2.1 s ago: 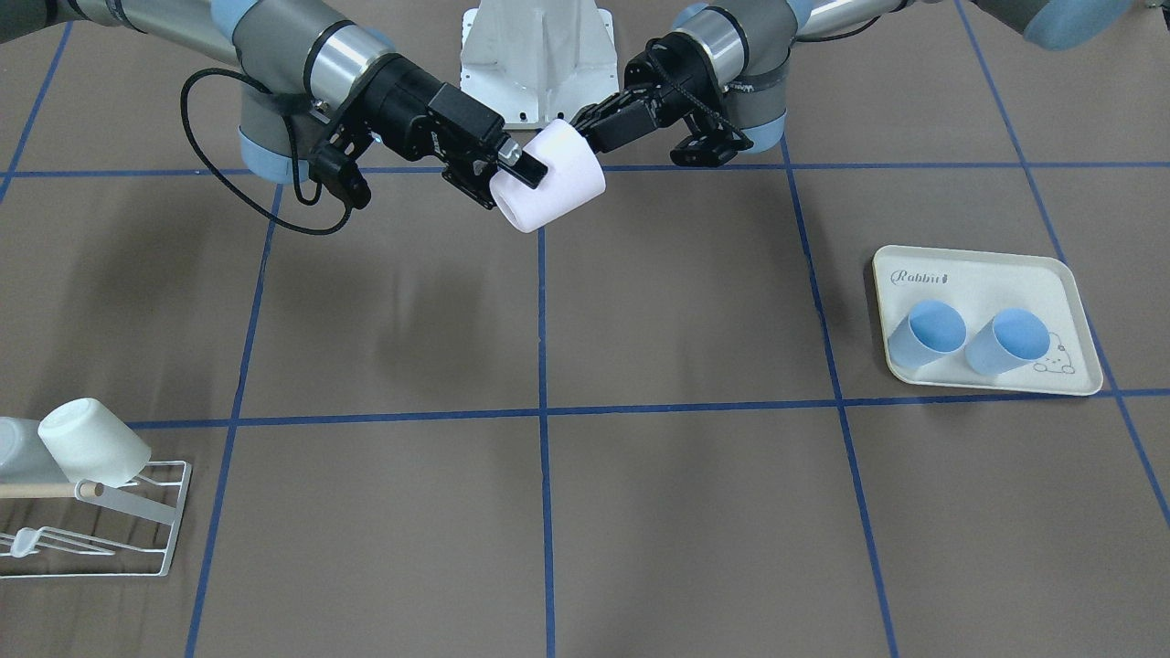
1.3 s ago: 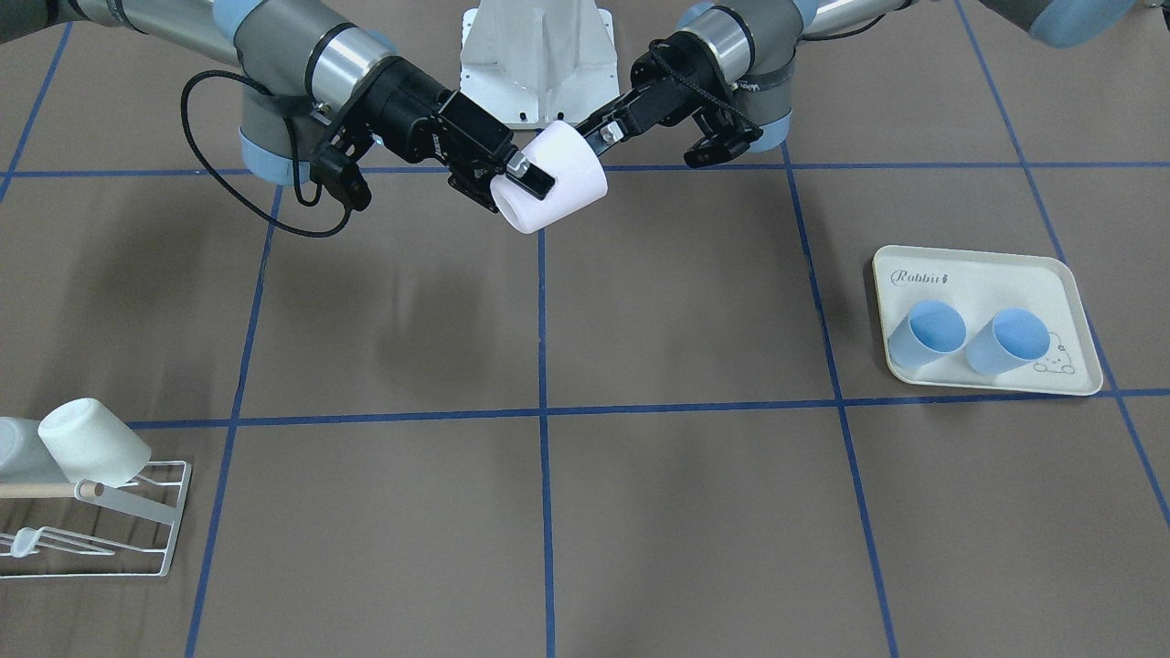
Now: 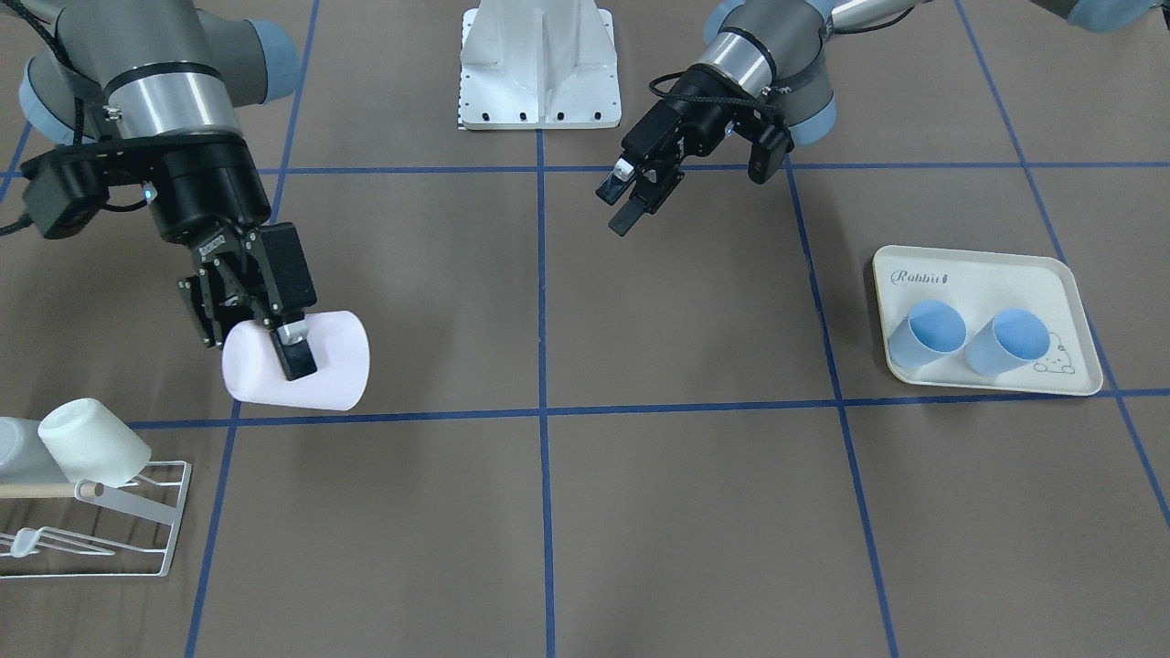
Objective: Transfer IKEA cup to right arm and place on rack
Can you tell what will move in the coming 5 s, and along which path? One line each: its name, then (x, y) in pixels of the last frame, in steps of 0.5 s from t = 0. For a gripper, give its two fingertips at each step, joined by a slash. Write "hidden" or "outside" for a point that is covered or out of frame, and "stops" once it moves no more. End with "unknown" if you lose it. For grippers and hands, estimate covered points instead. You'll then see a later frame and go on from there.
pale pink cup: (296, 360) (120, 420) (0, 461) hidden hidden hidden hidden hidden hidden hidden hidden
robot's left gripper: (613, 229)/(602, 198) (661, 240)/(628, 217) (706, 236)/(657, 225) (717, 238)/(666, 230) (724, 240)/(674, 233) (723, 240)/(672, 233) (721, 238)/(671, 231) (720, 235)/(670, 228) (719, 233)/(670, 226) (722, 224)/(672, 215) (788, 229)/(738, 224)
robot's right gripper: (308, 372)/(269, 386) (84, 462)/(17, 452) outside outside outside outside outside outside outside outside outside

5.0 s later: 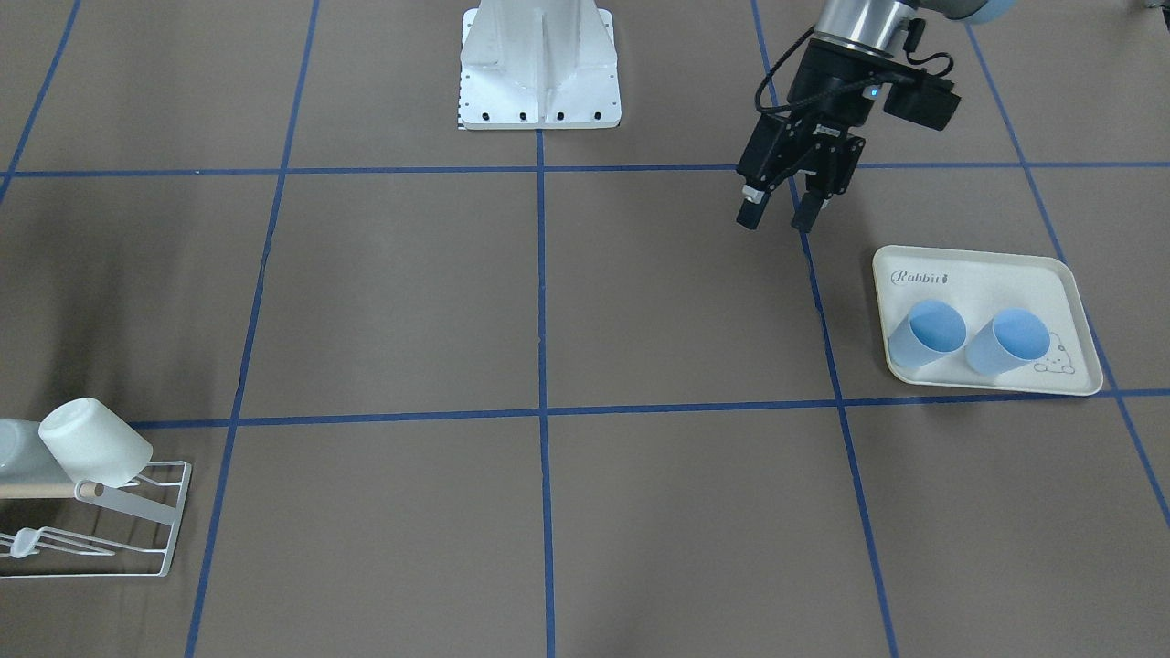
light blue cup: (1007, 342) (1007, 342) (1007, 342) (1007, 342) (1007, 342) (1007, 342) (1007, 342) (1007, 342) (1025, 335) (1053, 332) (1059, 359)
robot's left gripper: (797, 230)/(747, 225) (948, 232)/(891, 235) (1076, 243)/(1008, 250) (1100, 288)/(1035, 294) (1104, 319)/(1042, 324) (1104, 328)/(1043, 334) (1083, 327)/(1024, 333) (1066, 328)/(1018, 333) (1038, 328)/(1031, 328) (1113, 315)/(1112, 315) (1168, 341)/(1168, 342)
robot's right gripper: outside outside (185, 308)/(142, 331) (374, 247)/(332, 273) (416, 235)/(373, 264) (422, 236)/(379, 265) (425, 236)/(381, 264) (426, 235)/(383, 263) (429, 234)/(385, 262) stops

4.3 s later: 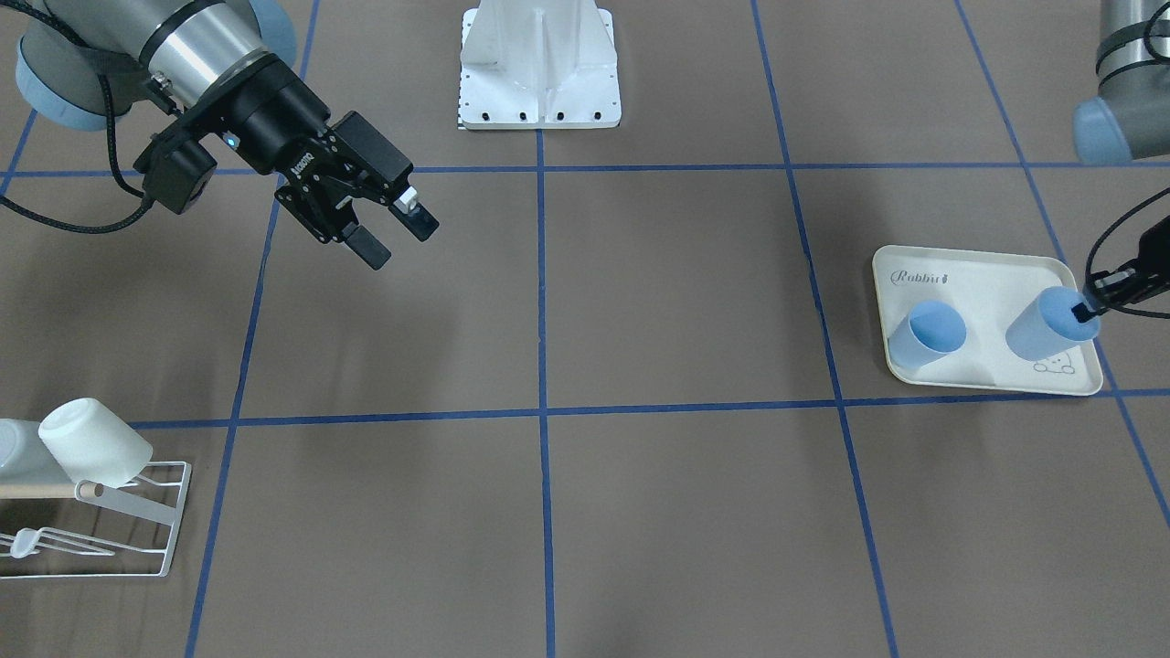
light blue cup: (1051, 324) (1057, 350) (1063, 377) (956, 364) (820, 336) (744, 290) (676, 255) (619, 236) (563, 216) (534, 207) (521, 206)
robot's left gripper: (1077, 317)/(1076, 317) (1165, 329)/(1164, 330) (1117, 356)/(1116, 357) (968, 349)/(968, 350) (819, 310)/(819, 310) (746, 268)/(748, 268) (662, 237)/(663, 236) (593, 205)/(594, 205) (554, 198)/(555, 198) (538, 198)/(539, 198) (525, 196)/(526, 196)
robot's right gripper: (430, 233)/(386, 261) (431, 231)/(387, 260) (438, 214)/(402, 244) (450, 194)/(423, 226) (481, 159)/(469, 197) (484, 158)/(477, 198) (481, 200)/(475, 236) (490, 207)/(482, 242) (497, 208)/(488, 241) stops

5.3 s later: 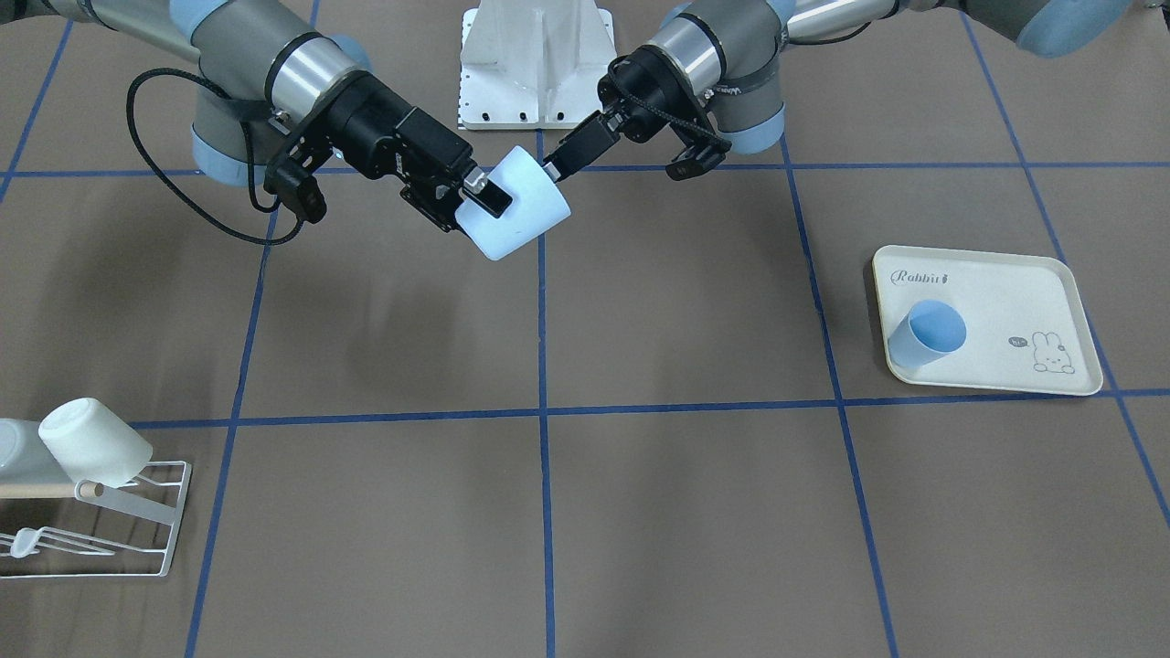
light blue cup: (514, 205) (522, 205) (499, 227) (405, 297) (312, 367) (241, 420) hidden hidden hidden hidden hidden
robot's left gripper: (522, 194)/(523, 194) (519, 194)/(522, 193) (521, 191)/(530, 176) (526, 193)/(536, 175) (536, 207)/(535, 180) (564, 246)/(546, 219) (618, 262)/(574, 244) (657, 257)/(605, 248) stops
robot's right gripper: (505, 209)/(494, 242) (512, 218)/(503, 244) (521, 225)/(512, 248) (484, 252)/(476, 277) (368, 352)/(352, 375) (182, 469)/(143, 480) (33, 543)/outside outside outside outside outside

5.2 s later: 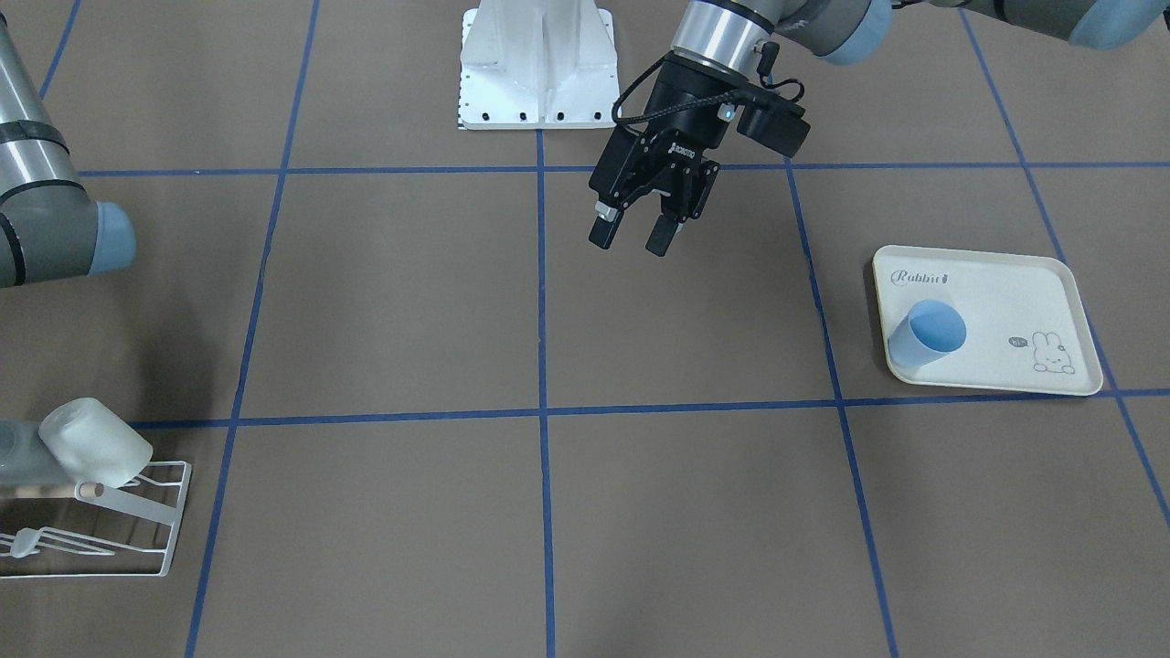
robot's left gripper: (654, 253)/(602, 244) (654, 253)/(602, 244) (653, 253)/(602, 244) (653, 252)/(601, 243) (652, 251)/(601, 242) (653, 244)/(601, 233) (707, 240)/(655, 234) (866, 252)/(805, 259) (1011, 278)/(944, 288) (1044, 308)/(979, 318) (1036, 322)/(978, 334)
robot's right gripper: outside outside outside outside outside outside outside (81, 413)/outside (338, 301)/(277, 329) (429, 251)/(375, 280) (454, 238)/(402, 268)

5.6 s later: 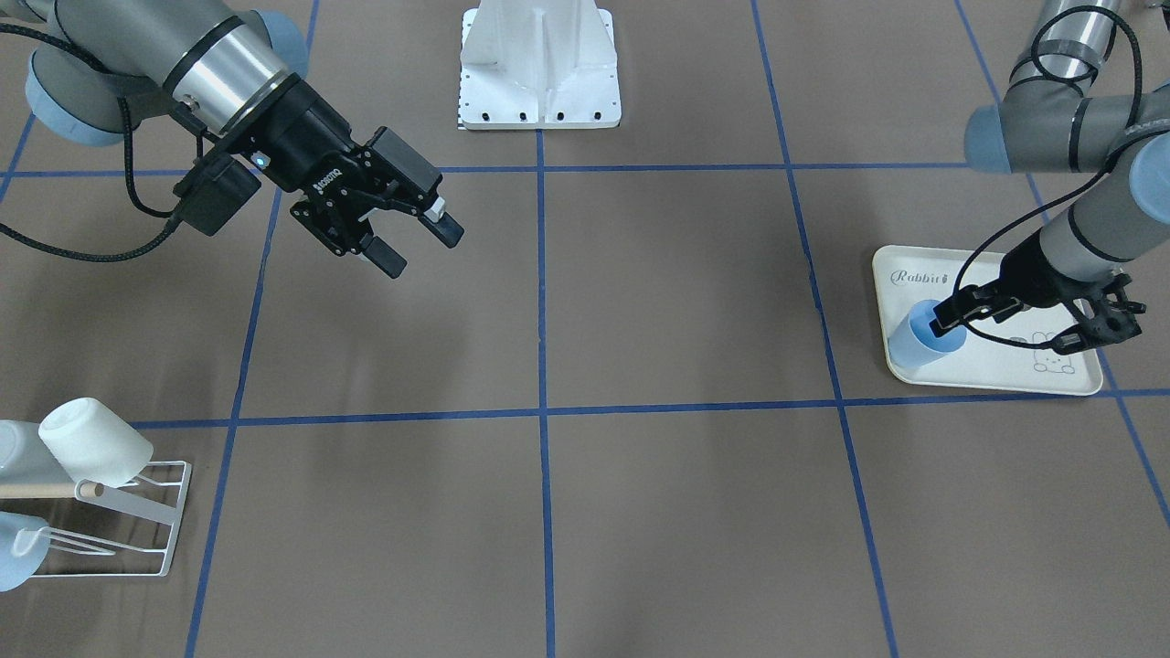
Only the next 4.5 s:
light blue cup: (927, 334) (927, 334) (927, 334) (931, 329) (940, 326) (957, 329) (974, 332) (912, 326) (810, 299) (740, 254)
robot's left gripper: (992, 318)/(936, 330) (991, 317)/(940, 329) (975, 317)/(930, 326) (953, 320)/(939, 323) (987, 305)/(986, 305) (1061, 275)/(1060, 276) (1032, 294)/(1032, 295) (913, 305)/(914, 306) (801, 275)/(802, 275) (725, 236)/(726, 236)
robot's right gripper: (456, 239)/(403, 269) (455, 240)/(403, 269) (455, 241)/(402, 270) (455, 240)/(402, 270) (458, 237)/(405, 267) (459, 234)/(407, 265) (464, 222)/(415, 255) (477, 206)/(437, 235) (507, 163)/(474, 196) (533, 136)/(509, 178)

